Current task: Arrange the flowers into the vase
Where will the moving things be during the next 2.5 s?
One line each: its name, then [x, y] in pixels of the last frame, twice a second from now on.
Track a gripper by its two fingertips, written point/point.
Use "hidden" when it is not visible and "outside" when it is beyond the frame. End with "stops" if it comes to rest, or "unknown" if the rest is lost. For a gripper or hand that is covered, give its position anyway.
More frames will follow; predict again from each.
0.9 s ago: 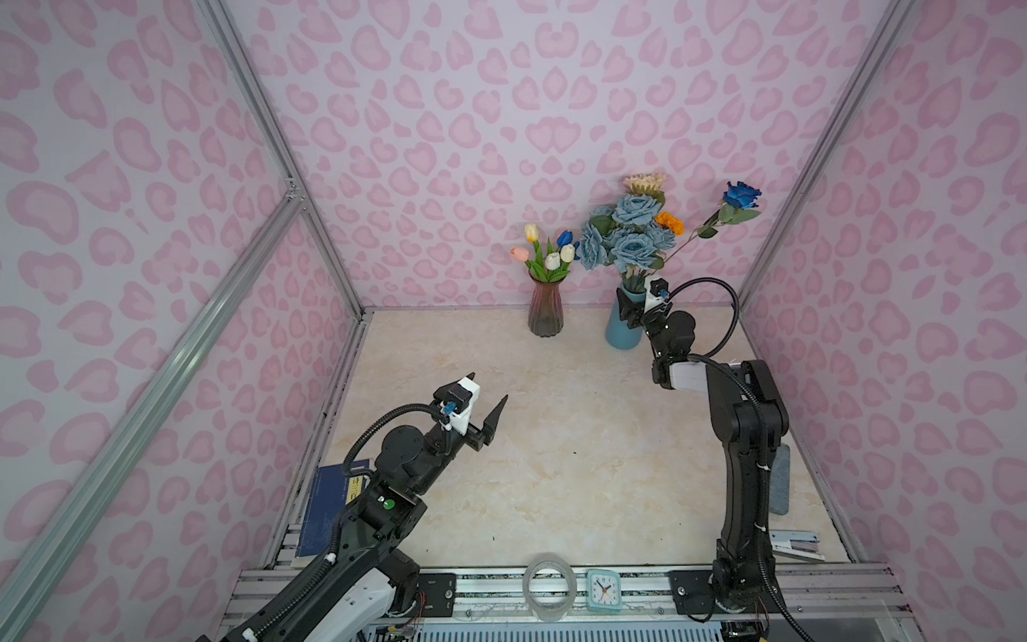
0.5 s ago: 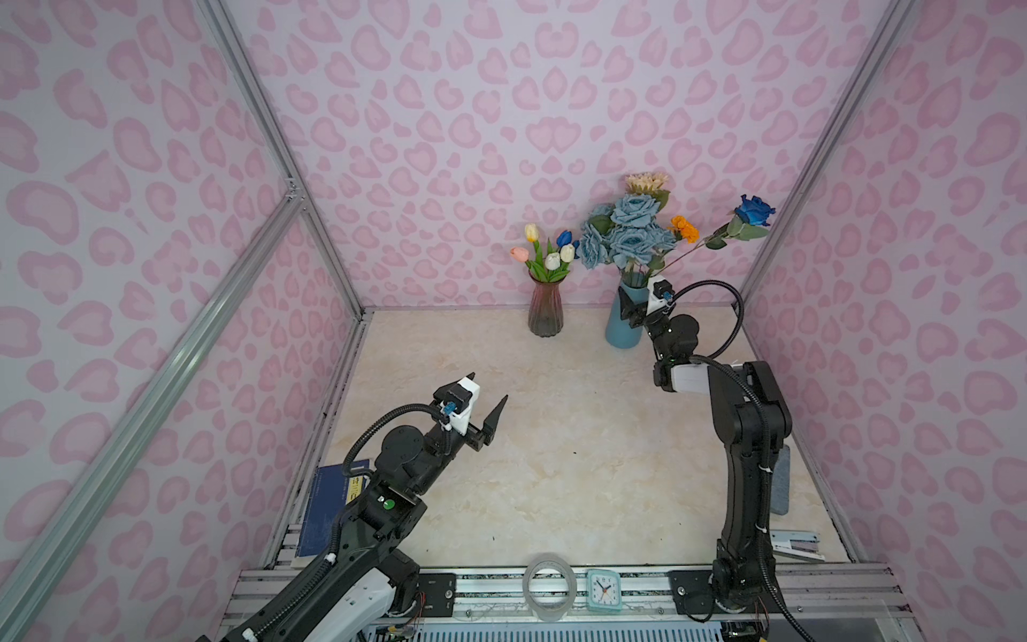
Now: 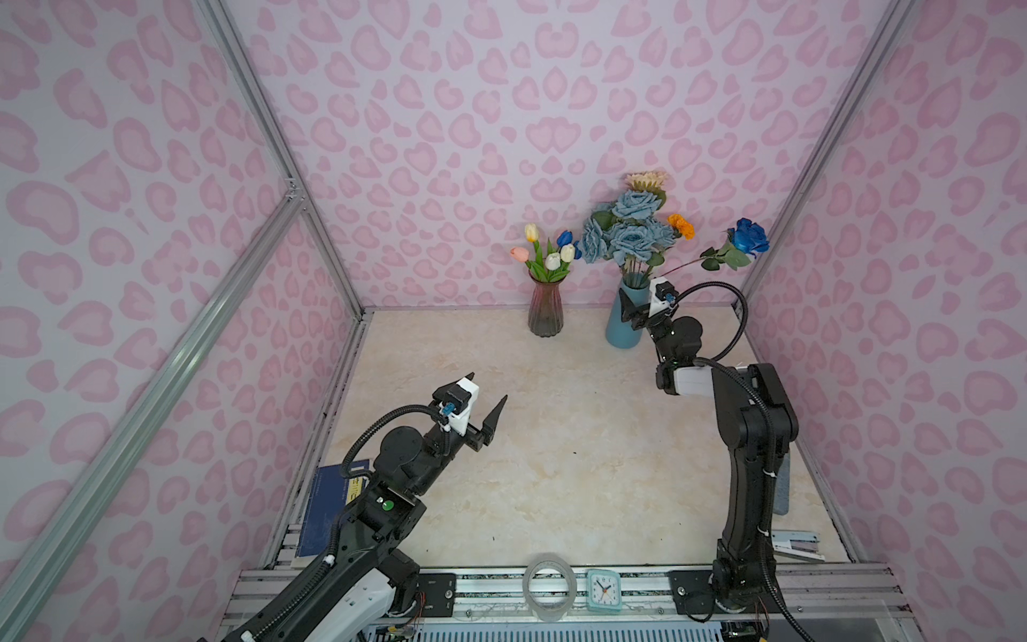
robot's left gripper: [474, 374]/[505, 395] [473, 374]/[505, 395] [404, 372]/[447, 370] [371, 407]/[409, 396] [384, 404]/[422, 397] [390, 389]/[431, 386]
robot's right gripper: [621, 289]/[653, 279] [627, 297]/[661, 287] [635, 325]/[673, 316] [663, 365]/[705, 368] [680, 392]/[722, 396] [678, 385]/[720, 388]

